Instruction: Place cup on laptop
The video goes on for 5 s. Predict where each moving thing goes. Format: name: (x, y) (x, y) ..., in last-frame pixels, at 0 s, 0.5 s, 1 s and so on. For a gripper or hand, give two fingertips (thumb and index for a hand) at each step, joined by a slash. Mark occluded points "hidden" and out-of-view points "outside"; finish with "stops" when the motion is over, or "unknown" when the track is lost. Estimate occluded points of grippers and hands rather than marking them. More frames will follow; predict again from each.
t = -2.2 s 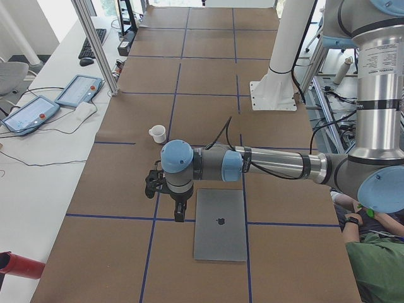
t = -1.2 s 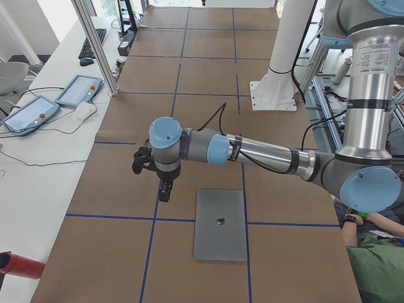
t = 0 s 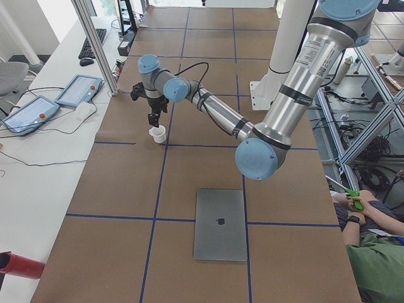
white cup: (158, 134) (158, 134) (158, 134) (158, 134) (159, 134) (160, 133) (160, 132) (158, 129) (165, 140) (179, 165) (197, 188)
black robot gripper: (153, 127)/(155, 124) (150, 130)/(151, 127) (147, 132)/(148, 129) (144, 136)/(146, 133) (147, 137)/(148, 134) (149, 135)/(149, 133) (149, 133)/(149, 131) (147, 131)/(147, 129) (153, 143)/(154, 141) (166, 168)/(167, 166) (184, 194)/(184, 192)

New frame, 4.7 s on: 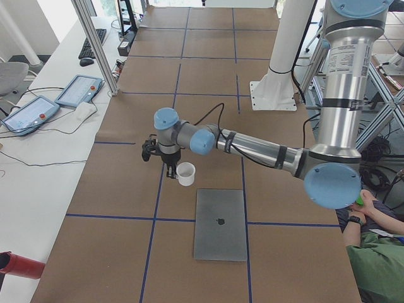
white cup: (185, 174) (204, 198) (222, 220) (221, 218) (220, 217) (219, 217) stops
black robot gripper: (172, 178)/(172, 175) (192, 205)/(193, 202) (211, 230)/(211, 227) (210, 229)/(210, 226) (209, 229)/(209, 225) (208, 228)/(208, 225) (208, 228)/(209, 225) (207, 229)/(207, 224) (202, 224)/(203, 219) (194, 213)/(195, 209) (191, 213)/(192, 208)
human hand on the right: (359, 194)/(352, 199) (359, 194)/(351, 198) (358, 195)/(350, 198) (356, 198)/(348, 200) (354, 201)/(347, 203) stops

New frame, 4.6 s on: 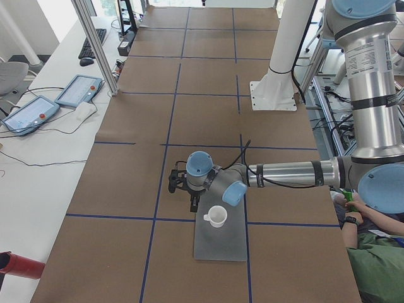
black robot gripper: (193, 212)/(194, 208) (190, 213)/(191, 209) (187, 214)/(188, 209) (189, 218)/(190, 213) (193, 221)/(193, 216) (196, 225)/(197, 220) (196, 225)/(197, 220) (195, 224)/(196, 219) stops

